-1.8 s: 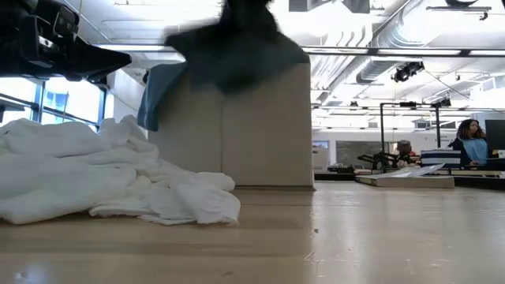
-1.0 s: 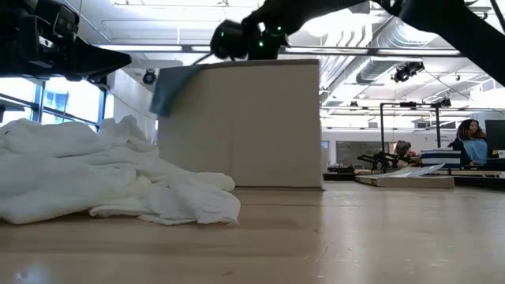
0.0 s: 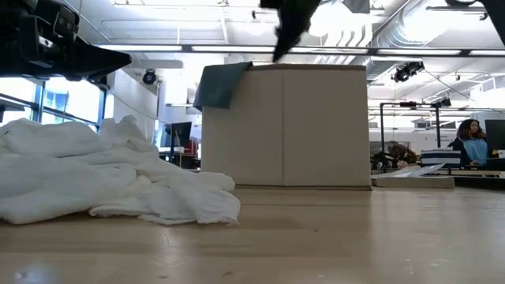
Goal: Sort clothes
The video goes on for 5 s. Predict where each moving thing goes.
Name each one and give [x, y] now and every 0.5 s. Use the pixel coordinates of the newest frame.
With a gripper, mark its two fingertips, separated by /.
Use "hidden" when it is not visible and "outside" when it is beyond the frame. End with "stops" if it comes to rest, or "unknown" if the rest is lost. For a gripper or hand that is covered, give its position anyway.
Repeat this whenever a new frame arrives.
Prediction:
cardboard box: [286, 127] [286, 127] [286, 127] [286, 127] [288, 127] [294, 124] [303, 123] [312, 123] [337, 123] [337, 123] [314, 128]
dark teal garment: [223, 84] [220, 87] [221, 84] [229, 73] hidden hidden hidden hidden hidden hidden hidden
robot's right gripper: [260, 51]/[258, 54] [235, 70]/[230, 66] [220, 69]/[220, 67] [242, 63]/[242, 62] [281, 134]/[281, 134] [270, 98]/[270, 98] [233, 37]/[235, 40] [262, 137]/[264, 137] [256, 80]/[258, 81] [292, 103]/[295, 104] [269, 121]/[273, 121]

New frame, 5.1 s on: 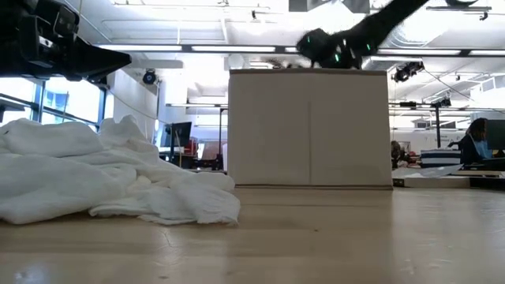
small white cloth: [85, 139] [85, 139] [86, 140] [92, 135] [137, 85] [250, 27] hidden hidden hidden hidden hidden
robot's right gripper: [267, 107]/[270, 108] [230, 27]/[231, 29] [135, 75]/[141, 76] [133, 162]/[141, 158] [154, 54]/[154, 54] [247, 12]/[248, 12] [264, 125]/[265, 125] [258, 103]/[259, 102] [271, 54]/[275, 55] outside [100, 69]/[96, 76]

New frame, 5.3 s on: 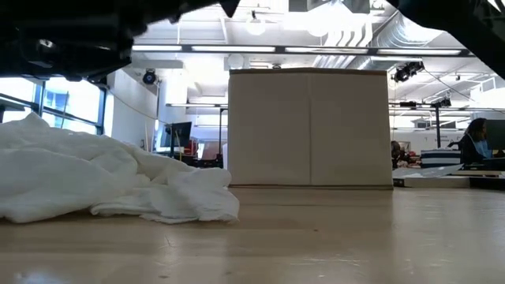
large white garment: [103, 175] [103, 175] [103, 175] [103, 175] [99, 172] [164, 153] [249, 93] [295, 54] hidden hidden [304, 88]
robot's right gripper: [46, 51]/[50, 58] [45, 63]/[53, 65] [111, 44]/[116, 48] [115, 107]/[126, 111] [137, 209]/[141, 202] [182, 137]/[181, 136] outside outside [273, 82]/[274, 82] [264, 105]/[267, 106] [273, 50]/[277, 53]

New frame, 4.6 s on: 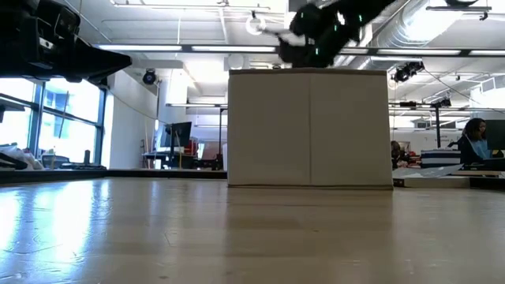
large white garment: hidden [304, 88] [305, 91] [306, 92] [306, 90] hidden [308, 96] [309, 97] [311, 98] stops
robot's right gripper: [266, 92]/[269, 94] [269, 46]/[272, 50] [235, 40]/[242, 46] [242, 122]/[247, 124] [262, 30]/[265, 37] [281, 106]/[288, 110] [283, 69]/[294, 74] [243, 84]/[252, 88] [246, 95]/[255, 98] [236, 80]/[246, 83] [245, 81]/[254, 83]

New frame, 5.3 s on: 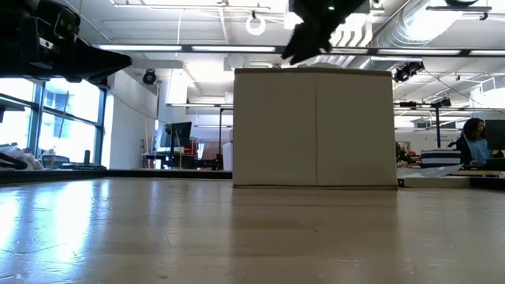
robot's left gripper: [131, 61]/[131, 61] [131, 61]/[131, 61] [131, 61]/[131, 61] [131, 61]/[131, 61] [131, 61]/[131, 61] [131, 61]/[131, 61] [122, 52]/[122, 52] stops
robot's right gripper: [268, 51]/[275, 54] [291, 112]/[299, 115] [330, 23]/[331, 36] [393, 3]/[376, 25] [386, 35]/[369, 51] [376, 64]/[363, 72] stops

